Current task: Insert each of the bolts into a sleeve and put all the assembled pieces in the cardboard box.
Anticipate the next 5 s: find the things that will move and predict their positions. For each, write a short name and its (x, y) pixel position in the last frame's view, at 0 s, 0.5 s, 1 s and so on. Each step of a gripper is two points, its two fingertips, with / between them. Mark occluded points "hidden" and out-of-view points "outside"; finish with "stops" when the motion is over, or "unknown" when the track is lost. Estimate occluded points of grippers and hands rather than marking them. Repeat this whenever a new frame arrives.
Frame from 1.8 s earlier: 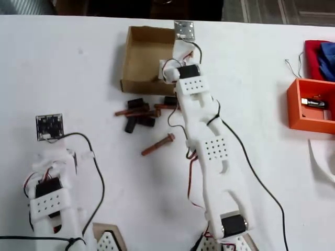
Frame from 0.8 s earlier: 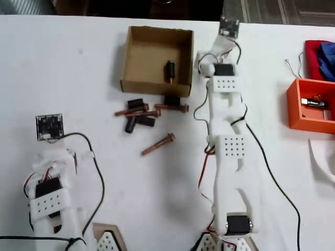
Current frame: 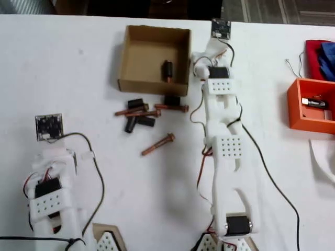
black sleeve: (167, 69) (167, 69) hidden hidden hidden hidden hidden hidden hidden hidden (181, 71)
copper bolt: (168, 73) (168, 73) hidden hidden hidden hidden hidden hidden hidden hidden (180, 74)
right gripper: (194, 73)/(203, 73) (194, 69)/(202, 69) (162, 71)/(170, 68) (159, 76)/(167, 73) (163, 76)/(171, 73) (163, 74)/(172, 71) (163, 73)/(172, 70) (163, 71)/(172, 68) (154, 93)/(162, 86) (144, 114)/(152, 103) (139, 129)/(147, 115)

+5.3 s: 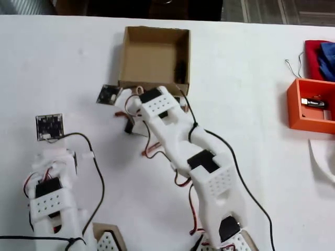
black sleeve: hidden hidden hidden hidden hidden hidden (258, 139) (259, 139) (260, 140) (258, 140) (240, 137)
left gripper: (61, 156)/(69, 155) (61, 156)/(69, 155) (61, 156)/(69, 155) (61, 156)/(69, 155) (74, 152)/(82, 154) (106, 144)/(116, 152) (139, 135)/(149, 150) (154, 133)/(162, 147) (157, 134)/(163, 144) (154, 132)/(158, 137) (127, 112)/(132, 117)
right gripper: (140, 131)/(148, 116) (144, 127)/(148, 117) (149, 120)/(153, 111) (153, 112)/(159, 105) (170, 113)/(177, 108) (204, 124)/(213, 122) (239, 136)/(248, 136) (253, 140)/(263, 143) (255, 141)/(265, 143) (253, 141)/(263, 143) (234, 139)/(245, 139)

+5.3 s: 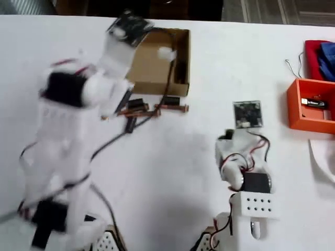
black sleeve: (229, 135) (190, 116) (180, 104) (181, 105) (182, 108) (184, 111) (185, 112) stops
copper bolt: (111, 107) (85, 85) (83, 86) (106, 83) (135, 80) (163, 77) (174, 81) (180, 86) (181, 93) (182, 101) (183, 105)
left gripper: (111, 100)/(117, 105) (84, 89)/(93, 90) (78, 85)/(88, 86) (101, 83)/(111, 85) (129, 79)/(140, 83) (158, 76)/(170, 80) (168, 79)/(180, 84) (174, 83)/(186, 89) (175, 90)/(187, 96) (177, 98)/(188, 104) (177, 100)/(188, 108)
right gripper: (224, 138)/(234, 137) (185, 118)/(196, 115) (173, 107)/(185, 102) (173, 107)/(186, 101) (175, 110)/(189, 104) (177, 113)/(191, 107) stops

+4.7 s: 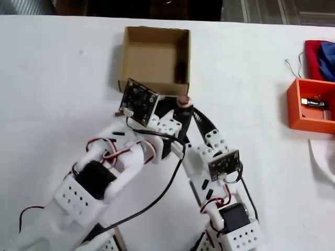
black sleeve: (185, 114) (185, 114) (185, 114) (195, 109) (182, 47) hidden hidden hidden hidden hidden (171, 74)
copper bolt: (183, 103) (183, 106) (184, 111) (195, 106) (182, 41) (171, 59) (167, 65) hidden hidden hidden (172, 76)
left gripper: (177, 100)/(189, 106) (177, 100)/(188, 109) (170, 93)/(185, 105) (94, 77)/(105, 78) (55, 143)/(65, 143) (58, 158)/(66, 157) stops
right gripper: (178, 115)/(192, 108) (178, 115)/(192, 108) (178, 115)/(192, 108) (187, 105)/(202, 100) (174, 47)/(188, 44) (165, 59)/(176, 56) (163, 69)/(174, 66) (164, 73)/(176, 71) (164, 75)/(176, 72) (165, 72)/(178, 69) (167, 64)/(181, 61)

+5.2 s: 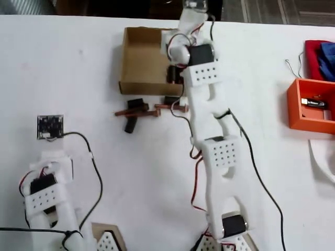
black sleeve: (131, 124) (131, 124) (131, 124) (131, 124) (131, 124) (131, 124) hidden (250, 97) (244, 128) stops
left gripper: (58, 158)/(66, 157) (58, 158)/(66, 157) (52, 159)/(61, 156) (43, 159)/(52, 156) (42, 159)/(51, 156) (42, 159)/(51, 156) (51, 156)/(60, 154) (116, 116)/(125, 122) (140, 101)/(147, 113) (147, 109)/(153, 120) (150, 112)/(155, 122)
right gripper: (168, 61)/(182, 58) (160, 70)/(173, 67) (133, 100)/(146, 95) (122, 121)/(136, 119) (124, 121)/(136, 121) (125, 122)/(136, 123) (152, 74)/(163, 72) (243, 99)/(255, 100) (239, 130)/(250, 131) stops

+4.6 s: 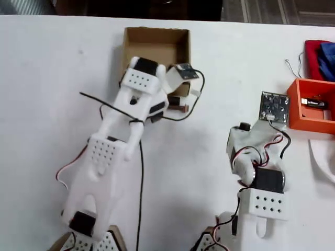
copper bolt: hidden hidden hidden hidden hidden hidden hidden (144, 119) (146, 120) hidden (140, 99)
left gripper: (148, 111)/(154, 122) (150, 113)/(156, 122) (152, 115)/(157, 122) (153, 115)/(157, 122) (150, 113)/(156, 123) (148, 112)/(156, 125) (146, 112)/(154, 125) (147, 113)/(152, 124) (151, 110)/(155, 116) (147, 97)/(152, 102) (140, 94)/(147, 98)

